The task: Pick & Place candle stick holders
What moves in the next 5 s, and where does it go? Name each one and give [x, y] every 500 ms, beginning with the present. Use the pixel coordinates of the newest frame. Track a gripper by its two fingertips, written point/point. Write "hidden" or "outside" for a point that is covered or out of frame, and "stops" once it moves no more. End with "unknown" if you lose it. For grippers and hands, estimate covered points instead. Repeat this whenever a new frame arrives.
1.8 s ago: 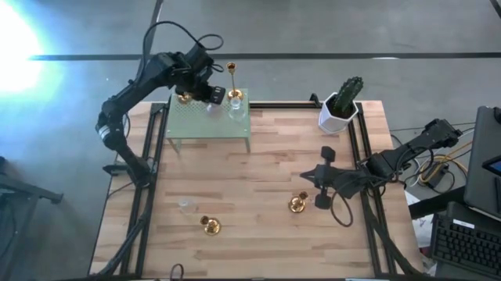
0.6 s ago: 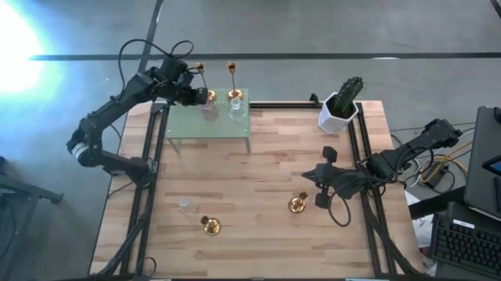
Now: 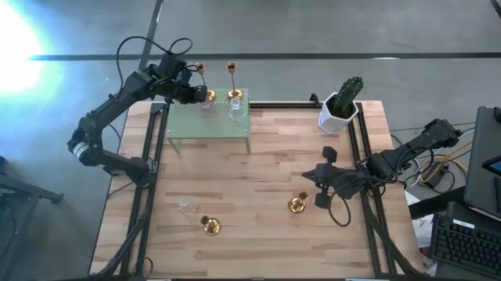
robot's left gripper: [202, 98]/[203, 98] [204, 99]/[205, 99] [203, 100]/[204, 100] [200, 99]/[204, 99] [200, 96]/[206, 96] [187, 99]/[193, 100] [168, 118]/[173, 120] [164, 146]/[168, 151] [164, 158]/[167, 164] [167, 177]/[171, 182] [178, 192]/[182, 198]

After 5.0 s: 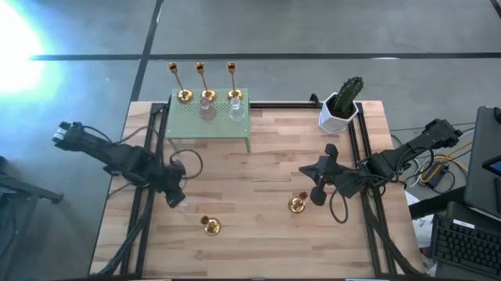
clear glass candle holder: [187, 205] [187, 205] [187, 205] [186, 205] [179, 200] [179, 173] [182, 135] [181, 125] [179, 115] [178, 112] [178, 111]
robot's left gripper: [178, 192]/[182, 198] [181, 193]/[185, 200] [181, 198]/[185, 205] [183, 204]/[184, 206] [181, 202]/[182, 203] [173, 167]/[174, 168] [177, 126]/[178, 126] [178, 110]/[179, 110] [174, 106]/[176, 107] stops

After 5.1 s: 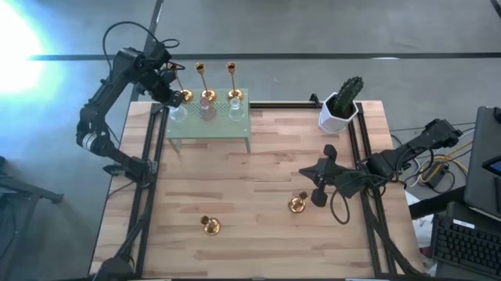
robot's left gripper: [173, 104]/[174, 104] [174, 104]/[175, 104] [174, 105]/[176, 106] [174, 104]/[177, 106] [171, 103]/[177, 105] [162, 84]/[168, 87] [144, 89]/[149, 94] [151, 103]/[156, 109] [157, 131]/[158, 138] [146, 151]/[146, 160] [154, 147]/[154, 156]
robot's right gripper: [299, 171]/[299, 171] [299, 171]/[299, 171] [299, 171]/[299, 171] [299, 171]/[299, 171] [299, 171]/[299, 171] [299, 171]/[299, 171] [299, 171]/[299, 171] [297, 171]/[297, 171] [296, 171]/[296, 171] [303, 196]/[303, 196] [304, 221]/[304, 221]

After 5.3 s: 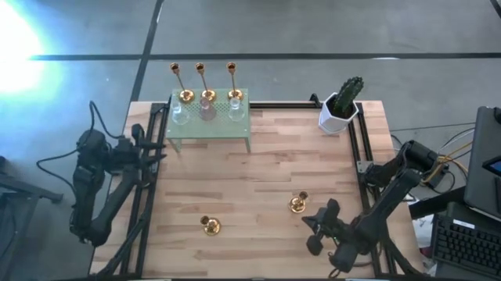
short gold candlestick holder: [298, 202] [298, 202] [299, 199] [299, 197] [299, 197] [299, 197] [302, 190] [274, 183] [248, 175] [232, 170] [229, 169]
robot's left gripper: [166, 144]/[167, 152] [169, 138]/[169, 146] [173, 129]/[173, 136] [183, 129]/[183, 137] [196, 134]/[196, 143] [201, 139]/[200, 147] [203, 143]/[201, 151] [208, 146]/[206, 154] [216, 151]/[213, 159] [223, 163]/[220, 171] [232, 164]/[228, 172]
robot's right gripper: [302, 218]/[302, 218] [297, 210]/[299, 208] [293, 202]/[297, 197] [298, 206]/[303, 201] [299, 198]/[304, 193] [296, 190]/[298, 188] [299, 184]/[299, 184] [276, 175]/[277, 174] [241, 171]/[241, 170] [224, 165]/[224, 165] [221, 167]/[221, 166]

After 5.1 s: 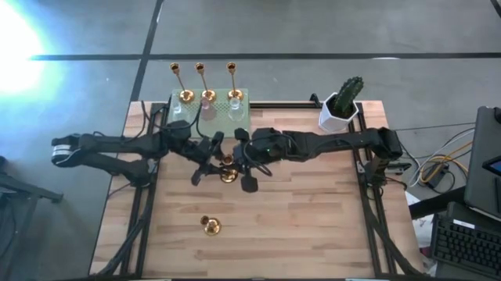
short gold candlestick holder: [228, 169] [228, 169] [228, 158] [225, 145] [222, 131] [218, 118] stops
robot's left gripper: [233, 164]/[229, 172] [232, 168]/[231, 169] [232, 155]/[231, 156] [227, 124]/[227, 125] [216, 117]/[217, 117] [220, 113]/[220, 113] [224, 113]/[225, 113] [223, 113]/[224, 113] [221, 112]/[224, 114] [219, 109]/[223, 112] [212, 110]/[217, 115]
robot's right gripper: [221, 167]/[221, 166] [221, 167]/[221, 166] [242, 167]/[241, 158] [265, 161]/[267, 154] [274, 160]/[276, 155] stops

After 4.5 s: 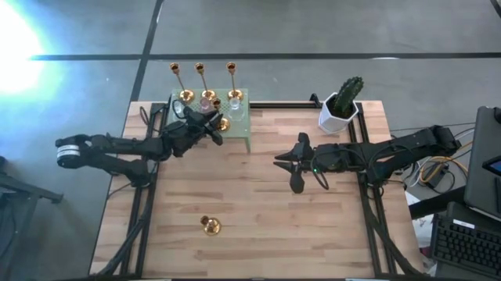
robot's left gripper: [219, 109]/[223, 112] [212, 110]/[217, 115] [210, 123]/[213, 128] [199, 126]/[199, 126] [191, 124]/[191, 124] [186, 120]/[186, 120] [184, 115]/[184, 115] [184, 112]/[184, 112] [184, 110]/[184, 110] [197, 116]/[197, 116] [196, 144]/[196, 144]

